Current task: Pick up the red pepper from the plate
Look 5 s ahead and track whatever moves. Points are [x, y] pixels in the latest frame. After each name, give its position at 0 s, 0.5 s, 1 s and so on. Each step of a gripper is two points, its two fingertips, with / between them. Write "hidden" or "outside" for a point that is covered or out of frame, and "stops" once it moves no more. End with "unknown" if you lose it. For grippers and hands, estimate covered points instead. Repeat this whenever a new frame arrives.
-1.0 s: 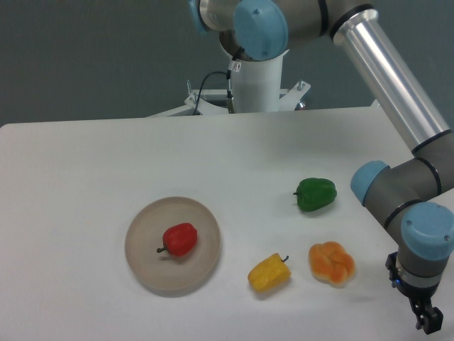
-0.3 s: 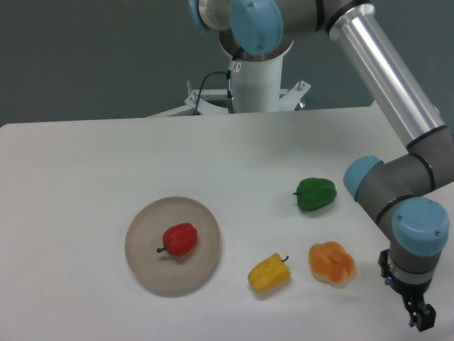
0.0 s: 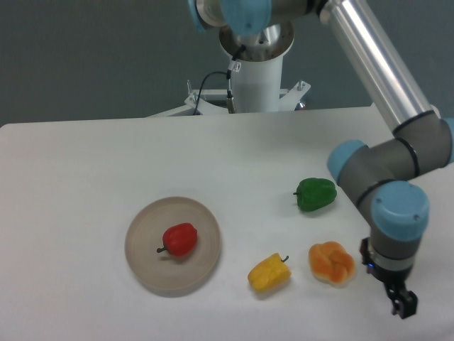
red pepper: [179, 239] [179, 239] [179, 239] [179, 239] [179, 239] [179, 239] [179, 239] [179, 239] [183, 237] [215, 234] [273, 236]
black robot gripper: [406, 315]/[380, 288] [329, 285]/[306, 259] [255, 259]/[232, 235] [213, 252]/[192, 228] [203, 250]/[181, 226] [200, 251]/[178, 227] [198, 252]/[177, 228] [195, 254]/[175, 231] [198, 250]/[181, 231] [233, 247]/[215, 228] [296, 249]/[277, 230]

